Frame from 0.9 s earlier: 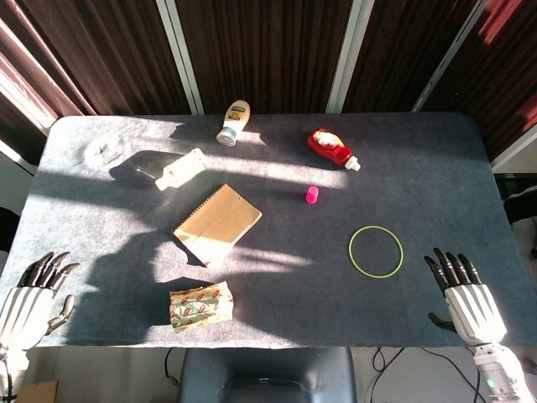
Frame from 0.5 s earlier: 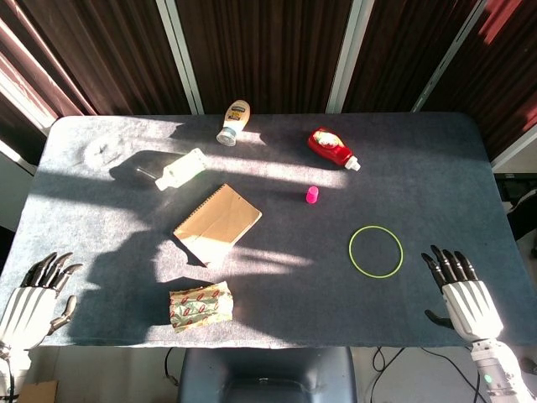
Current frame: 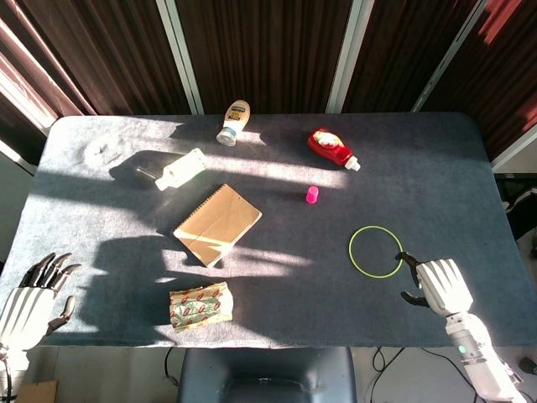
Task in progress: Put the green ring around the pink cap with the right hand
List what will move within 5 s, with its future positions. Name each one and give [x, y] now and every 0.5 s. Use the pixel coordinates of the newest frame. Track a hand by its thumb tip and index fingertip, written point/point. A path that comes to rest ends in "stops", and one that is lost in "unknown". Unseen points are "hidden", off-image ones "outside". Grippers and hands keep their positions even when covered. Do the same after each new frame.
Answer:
green ring: [376, 252] [376, 252] [376, 252] [376, 252] [376, 252] [383, 246] [363, 220] [332, 199] [308, 196] [301, 201] [301, 202]
right hand: [402, 293]/[396, 257] [389, 286]/[385, 268] [383, 282]/[380, 271] [384, 281]/[381, 269] [386, 278]/[384, 272] [387, 273]/[387, 268] [366, 248]/[366, 243] [334, 226]/[334, 221] [311, 223]/[310, 213] [306, 229]/[304, 200] [327, 241]/[320, 204]

